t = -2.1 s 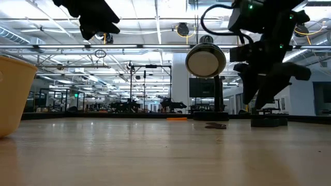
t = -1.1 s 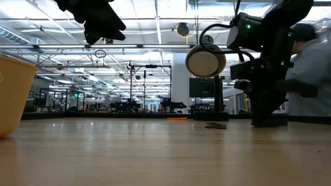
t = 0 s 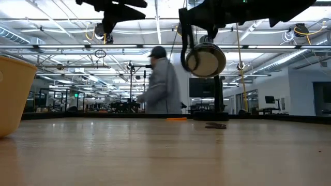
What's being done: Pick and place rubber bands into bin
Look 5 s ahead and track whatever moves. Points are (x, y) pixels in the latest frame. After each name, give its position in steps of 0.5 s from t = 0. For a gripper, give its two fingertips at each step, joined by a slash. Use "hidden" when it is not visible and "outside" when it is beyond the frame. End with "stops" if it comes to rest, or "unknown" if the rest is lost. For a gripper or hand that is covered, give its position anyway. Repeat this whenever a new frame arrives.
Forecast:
wide black rubber band: (189, 41) (188, 48) (183, 48) (178, 50) (166, 49) (153, 48) (107, 24) hidden hidden hidden hidden
robot's left gripper: (145, 16)/(147, 5) (172, 23)/(174, 12) (184, 32)/(187, 23) (186, 26)/(186, 26) (186, 26)/(186, 26) (175, 27)/(175, 27) (134, 9)/(134, 9) outside outside outside outside
robot's right gripper: (180, 18)/(180, 18) (175, 25)/(175, 25) (175, 25)/(175, 25) (175, 24)/(175, 25) (175, 23)/(176, 27) (180, 23)/(180, 32) (194, 36)/(193, 44) (199, 54)/(199, 59) (203, 58)/(205, 64) stops

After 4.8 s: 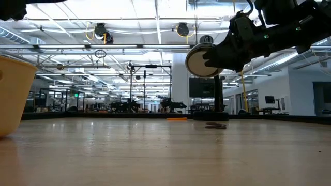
robot's left gripper: outside outside outside outside outside outside (93, 14)/outside (112, 27)/(112, 17) (125, 41)/(124, 30) (125, 46)/(125, 36) (125, 46)/(125, 36)
robot's right gripper: (203, 57)/(204, 63) (203, 58)/(204, 63) (203, 58)/(204, 63) (203, 58)/(204, 63) (203, 58)/(204, 63) (203, 58)/(204, 63) (203, 56)/(204, 64) (206, 68)/(207, 73) (216, 82)/(222, 86) (217, 115)/(221, 116) (221, 130)/(226, 130)

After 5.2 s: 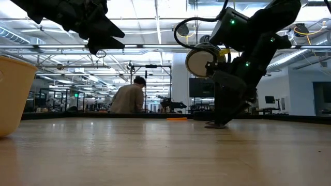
thin brown rubber band: (216, 126) (219, 124) (223, 127) (223, 127) (223, 127) (190, 71) (188, 39) (182, 36) (191, 44) (190, 49) (181, 51)
robot's left gripper: (125, 46)/(125, 36) (125, 47)/(125, 36) (125, 47)/(124, 36) (125, 47)/(125, 36) (124, 47)/(125, 35) (125, 47)/(126, 34) (129, 45)/(130, 32) (153, 48)/(156, 40) (182, 42)/(187, 31) (194, 42)/(200, 30) (195, 39)/(197, 36)
robot's right gripper: (234, 137)/(237, 135) (246, 143)/(241, 139) (266, 148)/(258, 144) (261, 147)/(258, 145) (249, 139)/(249, 139) (194, 50)/(194, 50) (182, 15)/(182, 15) (184, 21)/(184, 21) (184, 22)/(184, 22) stops

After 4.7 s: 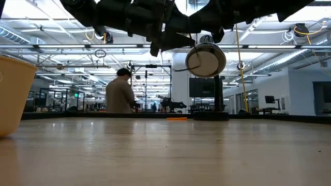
thin brown rubber band: (188, 50) (178, 52) (183, 56) (192, 56) (160, 49) (98, 41) (30, 36) hidden hidden hidden hidden
robot's left gripper: (194, 42)/(200, 30) (195, 38)/(196, 38) (195, 38)/(196, 38) (195, 38)/(196, 38) (167, 28)/(167, 28) outside outside outside outside outside outside
robot's right gripper: (185, 24)/(185, 24) (185, 24)/(185, 24) (185, 23)/(185, 24) (187, 16)/(186, 26) (207, 7)/(203, 19) (209, 42)/(209, 49) (211, 36)/(212, 44) stops

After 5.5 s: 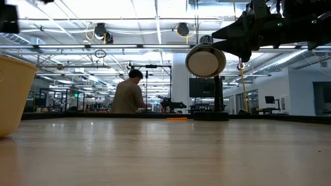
robot's left gripper: outside outside (138, 34)/(142, 26) (159, 75)/(164, 71) (174, 88)/(178, 87) (171, 98)/(176, 98) (171, 100)/(175, 101) (172, 101)/(177, 102) (173, 96)/(182, 98) (173, 97)/(183, 97) (173, 107)/(184, 105)
robot's right gripper: (211, 36)/(212, 44) (211, 36)/(212, 44) (211, 35)/(212, 44) (211, 36)/(212, 44) (212, 42)/(212, 50) (212, 45)/(213, 53) stops

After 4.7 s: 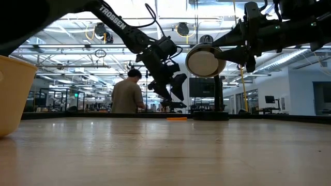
robot's left gripper: (171, 98)/(182, 98) (173, 107)/(184, 106) (167, 113)/(179, 109) (170, 100)/(180, 96) (153, 69)/(164, 62) (132, 19)/outside (103, 13)/outside (100, 23)/outside (99, 27)/(95, 4) (99, 27)/(95, 4) (98, 33)/(95, 13)
robot's right gripper: (212, 45)/(214, 55) (212, 46)/(214, 56) (212, 46)/(214, 56) (212, 47)/(214, 56) (212, 46)/(214, 54) (208, 39)/(209, 45) (195, 24)/(195, 27) (173, 51)/(174, 50) (163, 91)/(166, 87) (167, 102)/(171, 96) (168, 98)/(173, 92)

